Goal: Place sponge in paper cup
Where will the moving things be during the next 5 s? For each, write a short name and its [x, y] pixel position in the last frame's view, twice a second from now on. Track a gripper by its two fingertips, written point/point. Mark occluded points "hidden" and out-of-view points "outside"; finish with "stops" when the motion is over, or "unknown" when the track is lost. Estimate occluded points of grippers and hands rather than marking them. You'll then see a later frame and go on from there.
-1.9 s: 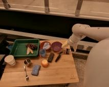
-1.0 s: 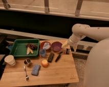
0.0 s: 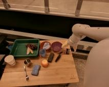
robot's right gripper: [63, 47]/[75, 51] [61, 48]/[73, 51] [51, 51]/[63, 52] [48, 53]/[60, 53] [45, 54]/[57, 53] [38, 55]/[50, 53] [35, 56]/[47, 54] [34, 57]/[46, 54] [29, 61]/[42, 58] [28, 65]/[40, 60] [28, 65]/[40, 61]

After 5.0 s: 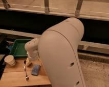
blue sponge: [36, 70] [36, 70] [36, 70] [35, 70] [35, 70] [34, 70] [34, 67] [32, 61] [26, 55] [26, 55] [23, 53]
robot's right gripper: [28, 65]/[40, 61] [27, 67]/[39, 63] [28, 69]/[40, 65] [29, 69]/[41, 65] [31, 69]/[40, 66] [35, 68]/[37, 67] [35, 65]/[36, 64] [34, 58]/[34, 58] [27, 52]/[28, 52] [28, 52]/[29, 52] [24, 50]/[25, 50]

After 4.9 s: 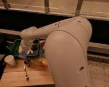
blue sponge: [24, 53] [18, 53] [15, 53] [13, 53] [10, 53] [8, 53] [7, 55] [7, 56] [8, 56] [9, 57] [8, 57]
robot's right gripper: [26, 50]/[26, 50] [19, 50]/[20, 49] [15, 49]/[16, 49] [13, 50]/[14, 50] [10, 49]/[11, 49] [7, 49]/[8, 49] [5, 51]/[6, 50] [7, 51]/[8, 51] [8, 52]/[10, 51] [5, 56]/[13, 50] [4, 56]/[13, 50]

